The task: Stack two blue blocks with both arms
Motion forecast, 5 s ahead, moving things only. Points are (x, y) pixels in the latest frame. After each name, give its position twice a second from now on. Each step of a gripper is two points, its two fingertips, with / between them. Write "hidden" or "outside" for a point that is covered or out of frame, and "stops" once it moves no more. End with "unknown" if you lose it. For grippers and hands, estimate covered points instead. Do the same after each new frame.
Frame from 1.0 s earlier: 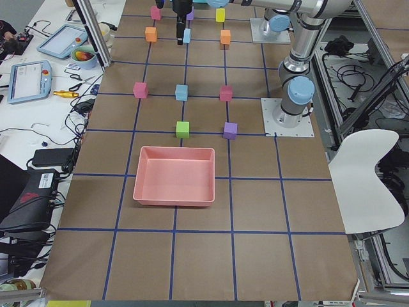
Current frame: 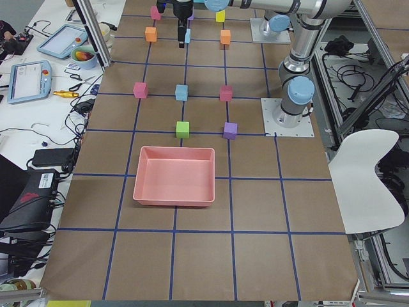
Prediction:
right gripper: (181, 48)/(181, 42) (180, 63)/(180, 57) (180, 76)/(180, 69) (181, 84)/(181, 77) (181, 89)/(181, 82) (181, 92)/(181, 85) (181, 93)/(181, 86) (181, 95)/(181, 88) (181, 94)/(181, 87) (180, 93)/(180, 86) (178, 91)/(178, 84)
left gripper: outside outside outside outside (177, 29)/(177, 24) (178, 31)/(178, 26) (178, 34)/(178, 29) (179, 37)/(179, 32) (176, 44)/(176, 38) (170, 52)/(170, 47) (171, 56)/(171, 51)

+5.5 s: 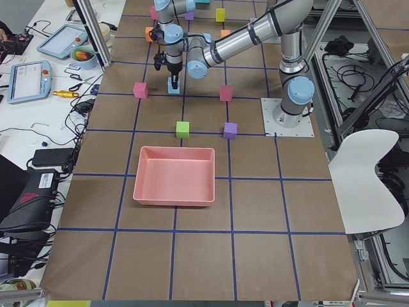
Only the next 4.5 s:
light blue block: (174, 85) (172, 73) (171, 60) (171, 55) stops
right gripper: (175, 89)/(175, 82) (174, 76)/(174, 69) (172, 63)/(172, 57) (173, 58)/(173, 52) (174, 55)/(174, 49) (174, 55)/(174, 48) (173, 55)/(173, 48) (173, 54)/(173, 47) (173, 52)/(173, 45) (172, 50)/(172, 44)
left gripper: (171, 60)/(171, 54) (171, 54)/(171, 48) (171, 47)/(171, 42) (172, 42)/(172, 36) (172, 36)/(172, 31) (173, 35)/(173, 30) (173, 34)/(173, 29) (173, 33)/(173, 28) outside outside

